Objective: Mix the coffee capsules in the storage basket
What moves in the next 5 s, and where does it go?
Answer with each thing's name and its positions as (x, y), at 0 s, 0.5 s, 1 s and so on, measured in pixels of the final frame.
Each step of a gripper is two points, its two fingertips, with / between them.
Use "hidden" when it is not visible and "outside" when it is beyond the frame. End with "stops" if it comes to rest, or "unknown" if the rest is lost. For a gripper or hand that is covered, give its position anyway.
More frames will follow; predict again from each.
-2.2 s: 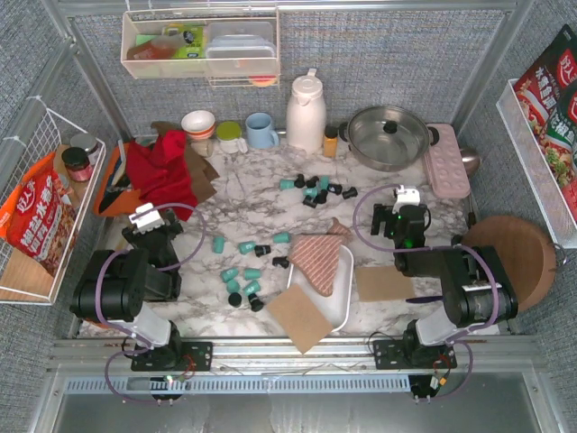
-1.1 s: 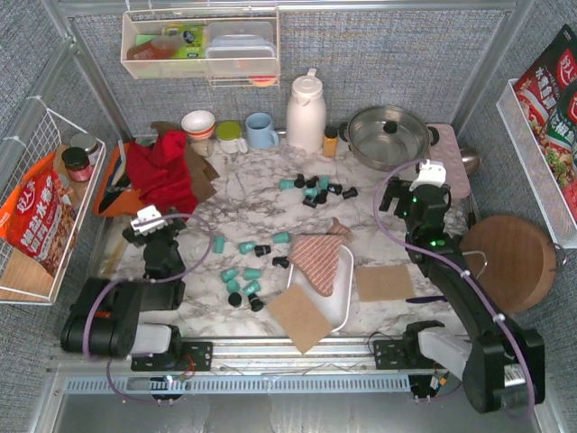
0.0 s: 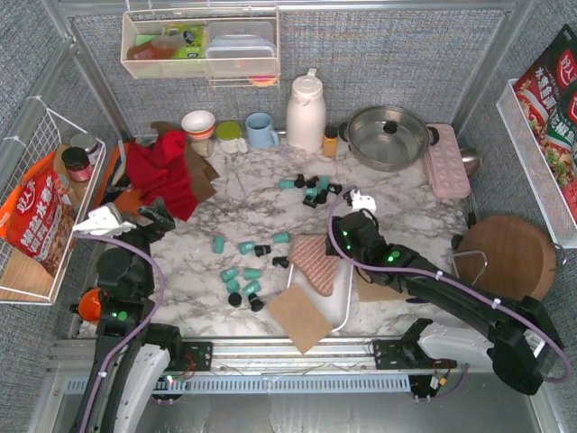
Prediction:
striped pink oven mitt: (319, 258) (319, 258) (319, 256) (332, 229) (376, 202) (404, 205) (409, 209) stops
brown cardboard sheet: (384, 282) (384, 282) (384, 282) (384, 282) (384, 282) (384, 282) (384, 282) (387, 278) (401, 270) (415, 264) (415, 264)
robot's left gripper: (127, 210)/(160, 196) (122, 212)/(154, 196) (123, 212)/(155, 196) (123, 212)/(156, 196) (124, 212)/(157, 197) (124, 212)/(156, 197) (122, 213)/(154, 198) (122, 213)/(154, 198) (125, 212)/(157, 198) (140, 205)/(172, 194) (178, 207)/(210, 200)
robot's right gripper: (327, 238)/(346, 238) (327, 242)/(344, 243) (330, 241)/(330, 241) (337, 207)/(337, 207) (382, 174)/(382, 174) (394, 160)/(423, 167) (371, 244)/(399, 257) (369, 259)/(390, 279) (395, 246)/(415, 269) (395, 219)/(422, 237) (381, 226)/(414, 231)

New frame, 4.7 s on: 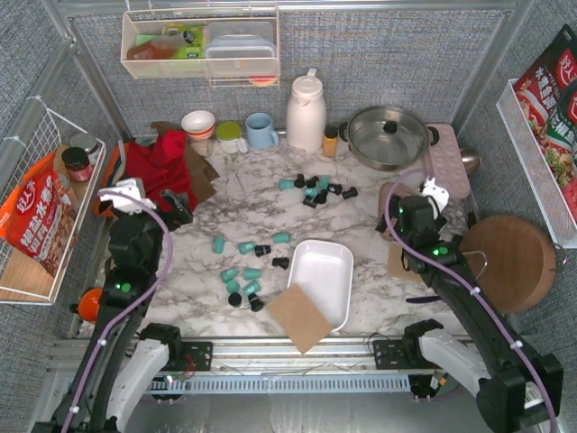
brown cardboard sheet: (299, 318) (299, 318) (299, 318) (299, 318) (299, 318) (299, 318) (300, 314) (301, 293) (292, 246) (297, 241) (305, 242)
robot's left gripper: (153, 201)/(185, 192) (193, 216)/(225, 210) (227, 243)/(257, 245) (253, 277)/(276, 286) (271, 290)/(289, 300) (274, 295)/(290, 305) (281, 297)/(284, 299) (281, 277)/(281, 277) (277, 228)/(277, 228) (287, 235)/(287, 235) (290, 237)/(290, 237)
robot's right gripper: (387, 218)/(418, 230) (382, 226)/(415, 230) (382, 225)/(415, 229) (371, 228)/(403, 229) (366, 229)/(398, 229) (364, 230)/(396, 230) (364, 231)/(396, 231) (364, 231)/(396, 231) (348, 226)/(377, 215) (326, 241)/(343, 217) (310, 255)/(319, 236)

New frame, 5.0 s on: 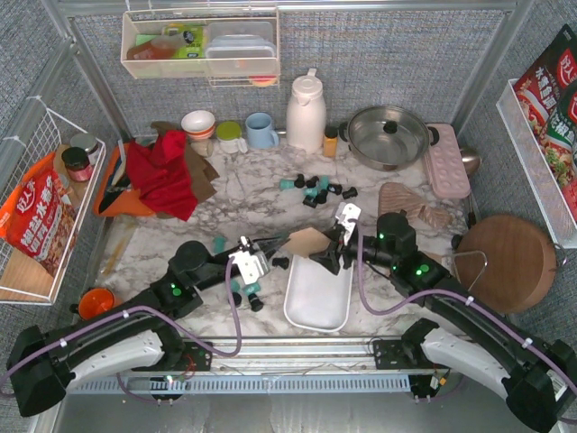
brown cardboard sheet: (306, 242) (306, 244) hidden (415, 260) (421, 254) stops
white rectangular storage basket: (319, 285) (319, 285) (319, 285) (319, 285) (319, 285) (319, 285) (319, 285) (337, 273) (344, 268) stops
robot's left gripper: (290, 238)/(290, 238) (286, 228)/(294, 249) (258, 196)/(287, 223) (262, 194)/(291, 218) (279, 201)/(306, 223) (268, 196)/(298, 217) stops
robot's right gripper: (310, 255)/(318, 236) (314, 247)/(314, 247) (387, 232)/(387, 232) (402, 244)/(428, 254) (404, 237)/(434, 247) (356, 261)/(375, 259) (344, 276)/(357, 274) (357, 265)/(357, 265) (366, 249)/(371, 248) (355, 221)/(378, 219) (339, 191)/(360, 181)

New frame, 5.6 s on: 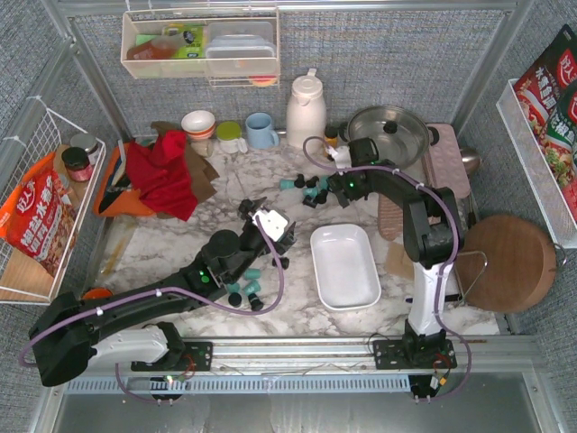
robot's right gripper: (341, 202)/(358, 190) (340, 202)/(355, 191) (345, 197)/(355, 190) (349, 207)/(362, 200) (338, 250)/(353, 243) (336, 243)/(354, 235) (333, 199)/(355, 191) (331, 184)/(341, 177) (330, 186)/(339, 178) (331, 192)/(339, 184) (334, 192)/(340, 186)

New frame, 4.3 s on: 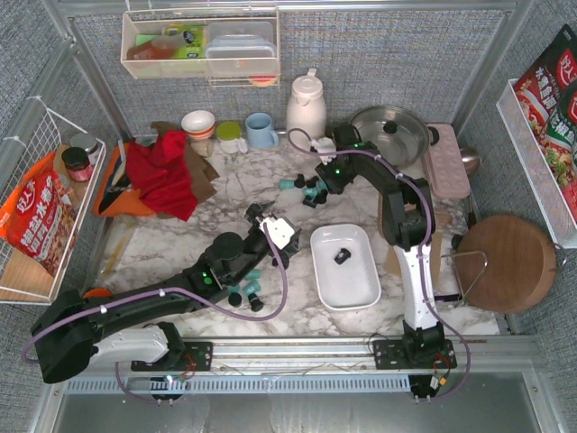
black coffee capsule: (334, 189) (335, 189) hidden hidden (348, 284) stops
robot's left gripper: (275, 202)/(301, 228) (276, 203)/(301, 229) (276, 203)/(302, 229) (280, 205)/(305, 229) (278, 202)/(308, 219) (269, 211)/(301, 216) (273, 222)/(302, 221) (269, 231)/(293, 228) (272, 237)/(289, 234) (272, 236)/(287, 234) (299, 211)/(313, 211)
robot's right gripper: (330, 191)/(339, 183) (332, 192)/(339, 187) (339, 193)/(347, 187) (338, 235)/(347, 229) (334, 250)/(349, 241) (352, 239)/(382, 232) (365, 234)/(395, 236) stops

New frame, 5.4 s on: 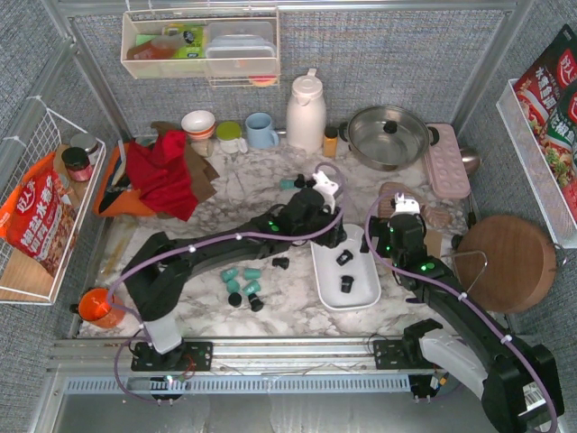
robot's left gripper: (334, 231)/(346, 238) (326, 241)/(345, 252) (285, 232)/(310, 235) (246, 259)/(272, 258) (260, 260)/(286, 260) (269, 262)/(293, 261) (273, 263)/(294, 263) (274, 263)/(291, 263) (277, 251)/(292, 250) (310, 244)/(324, 248) (316, 247)/(341, 256)

